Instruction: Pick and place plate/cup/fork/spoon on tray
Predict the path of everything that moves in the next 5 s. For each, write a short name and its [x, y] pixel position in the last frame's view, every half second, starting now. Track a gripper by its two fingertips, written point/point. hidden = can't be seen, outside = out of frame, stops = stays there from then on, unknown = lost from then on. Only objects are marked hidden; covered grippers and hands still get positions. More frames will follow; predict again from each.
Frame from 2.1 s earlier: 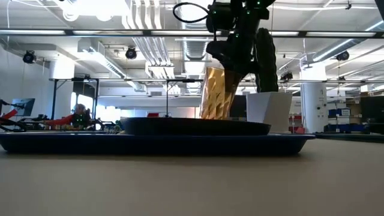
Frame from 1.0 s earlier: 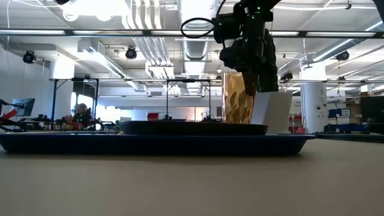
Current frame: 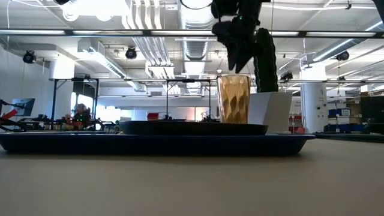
gold faceted cup: [234, 102] [234, 102] [235, 103] [235, 103] [236, 103] [241, 102] [246, 102] stops
black round plate: [193, 129] [193, 129] [193, 129] [193, 129] [196, 129] [210, 129] [225, 130] [230, 130] stops
blue tray: [155, 144] [155, 144] [155, 144] [155, 144] [157, 144] [166, 146] [176, 147] [180, 148] stops
metal spoon: [122, 133] [122, 133] [122, 133] [122, 133] [123, 133] [128, 133] [134, 134] stops
robot's left gripper: outside [100, 37]/[100, 37] [103, 83]/[103, 83] [124, 111]/[124, 111] [119, 128]/[119, 128] [117, 138]/[117, 138] [119, 138]/[119, 138] [137, 111]/[137, 111] [120, 58]/[120, 58] [117, 58]/[117, 58] [127, 81]/[127, 81]
robot's right gripper: [230, 77]/[235, 80] [217, 34]/[221, 38] [206, 7]/[207, 11] outside outside outside outside [213, 10]/[213, 10] [227, 45]/[227, 45] [219, 64]/[219, 64] [196, 11]/[196, 11]

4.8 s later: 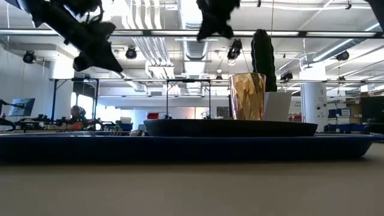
gold faceted cup: [248, 102] [248, 102] [248, 102] [248, 102] [248, 102] [256, 100] [263, 98] stops
black round plate: [230, 130] [230, 130] [230, 130] [230, 130] [230, 130] [239, 130] [248, 130] stops
blue tray: [180, 148] [180, 148] [180, 148] [180, 148] [180, 148] [188, 152] [192, 156] stops
metal fork: [116, 133] [116, 133] [116, 133] [116, 133] [116, 133] [113, 134] [107, 136] stops
metal spoon: [136, 134] [136, 134] [136, 134] [136, 134] [136, 134] [133, 134] [127, 136] stops
robot's left gripper: [120, 69]/[120, 69] [158, 103]/[158, 103] [198, 101]/[198, 101] [197, 117]/[197, 117] [199, 131]/[199, 131] [207, 132]/[207, 132] [210, 133]/[210, 133] [203, 71]/[203, 71] outside outside outside
robot's right gripper: [203, 42]/[203, 43] outside outside outside outside outside outside outside outside outside outside

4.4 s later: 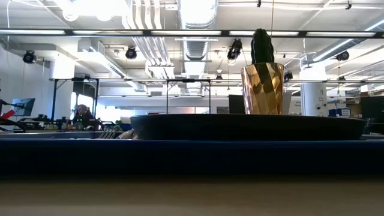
robot's left gripper: outside outside outside outside outside outside [55, 16]/[55, 16] [61, 32]/[61, 32] [58, 27]/[58, 27] [58, 23]/[58, 23] [58, 28]/[58, 28]
robot's right gripper: outside outside outside outside outside outside outside [344, 10]/[344, 11] [326, 14]/[326, 14] [322, 16]/[322, 16] [315, 39]/[315, 39]

